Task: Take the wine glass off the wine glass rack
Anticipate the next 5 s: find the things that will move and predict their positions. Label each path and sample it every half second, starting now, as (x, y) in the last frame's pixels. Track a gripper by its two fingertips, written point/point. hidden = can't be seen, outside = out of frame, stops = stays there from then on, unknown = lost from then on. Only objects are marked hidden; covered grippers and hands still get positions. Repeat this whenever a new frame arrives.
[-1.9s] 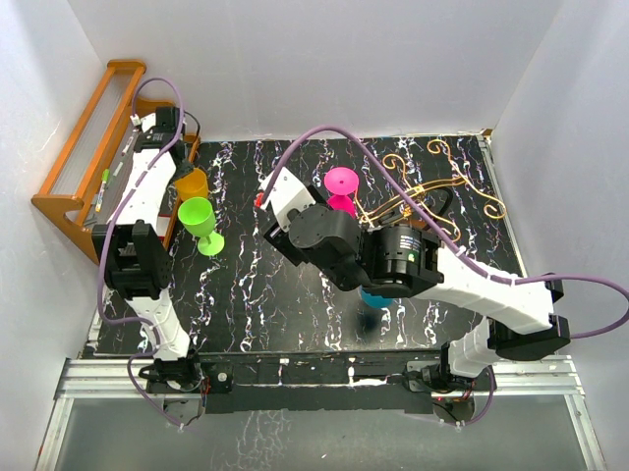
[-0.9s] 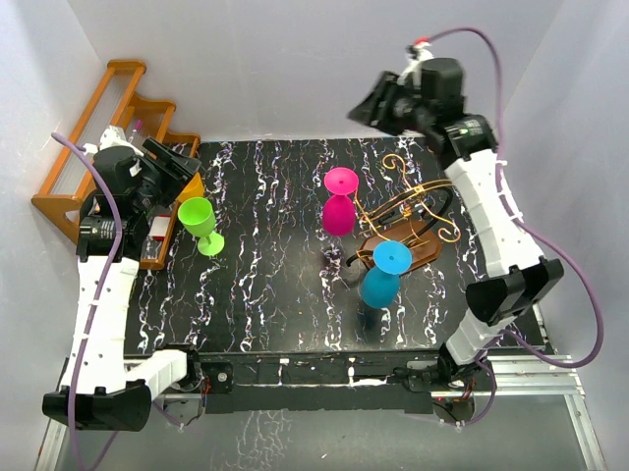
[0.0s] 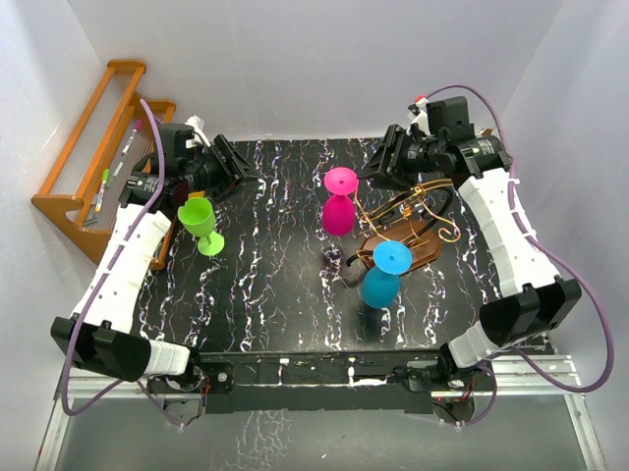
pink wine glass: (339, 203) (339, 203) (339, 203) (340, 201) (349, 195) (355, 191) (358, 185) (357, 193) (312, 212) (292, 229) (285, 250)
robot's left gripper: (244, 186)/(259, 174) (240, 191)/(255, 179) (239, 198)/(254, 186) (236, 201)/(252, 190) (235, 206)/(251, 194) (233, 206)/(249, 194) (231, 207)/(248, 196) (231, 208)/(248, 196) (231, 206)/(247, 194) (226, 200)/(243, 186) (234, 217)/(252, 204)
robot's right gripper: (359, 176)/(371, 183) (354, 177)/(367, 184) (346, 175)/(358, 182) (342, 172)/(354, 178) (334, 174)/(343, 179) (338, 177)/(340, 178) (345, 170)/(347, 171) (348, 172)/(349, 173) (329, 193)/(331, 194) (287, 273)/(288, 271) (317, 294)/(316, 292)

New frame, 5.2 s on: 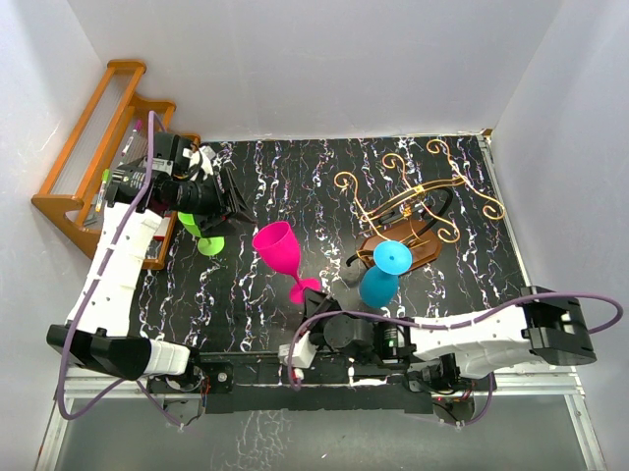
pink wine glass: (282, 257) (272, 252) (264, 220) (256, 187) (236, 176) (220, 175) stops
robot's left gripper: (238, 232)/(256, 220) (245, 245)/(260, 236) (245, 230)/(247, 229) (227, 171)/(229, 170) (210, 174)/(212, 173) (198, 173)/(205, 170) (201, 166)/(211, 160) (192, 171)/(202, 162) (219, 178)/(229, 169) (227, 182)/(237, 174) (230, 182)/(240, 175)
robot's right gripper: (305, 292)/(304, 290) (292, 286)/(292, 285) (296, 287)/(291, 273) (305, 311)/(299, 294) (312, 300)/(310, 283) (316, 297)/(316, 279) (308, 300)/(309, 281) (246, 179)/(272, 162) (354, 239)/(363, 243) (386, 252)/(392, 264) (410, 260)/(417, 274)

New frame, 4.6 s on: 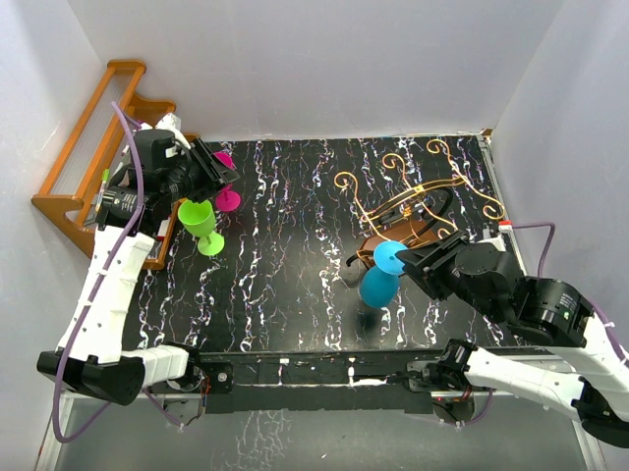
blue wine glass: (384, 275) (383, 273) (382, 272) (392, 277) (409, 282) (396, 268) (353, 258) (278, 269) (285, 263) (283, 252) (277, 245)
robot's left gripper: (226, 182)/(237, 174) (230, 182)/(241, 175) (231, 183)/(242, 176) (231, 188)/(242, 180) (231, 188)/(242, 181) (232, 188)/(242, 181) (234, 188)/(245, 181) (242, 196)/(258, 184) (248, 207)/(264, 196) (260, 235)/(275, 225) (257, 240)/(259, 239)
robot's right gripper: (397, 253)/(404, 265) (406, 262)/(415, 278) (396, 252)/(405, 267) (397, 258)/(400, 262) (407, 258)/(408, 260) (406, 244)/(407, 245) (352, 235)/(353, 236) (262, 300)/(264, 297) (309, 304)/(308, 303) (295, 290)/(294, 288) (300, 282)/(298, 278)

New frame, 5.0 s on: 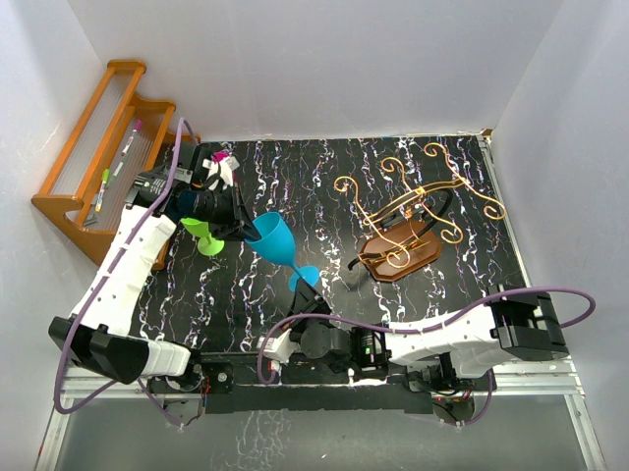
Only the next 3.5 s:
blue wine glass: (278, 247) (253, 209) (242, 194) (243, 199) stops
robot's left gripper: (260, 239)/(262, 238) (224, 198)/(226, 198) (221, 189)/(223, 188) (218, 197)/(227, 195) (213, 176)/(227, 172) (171, 170)/(188, 161) (171, 192)/(189, 184) (184, 192)/(202, 186)
robot's right gripper: (299, 282)/(298, 280) (308, 296)/(302, 283) (321, 299)/(318, 285) (328, 296)/(327, 281) (314, 296)/(315, 277) (272, 171)/(292, 152) (332, 165)/(352, 159) (335, 179)/(355, 174)

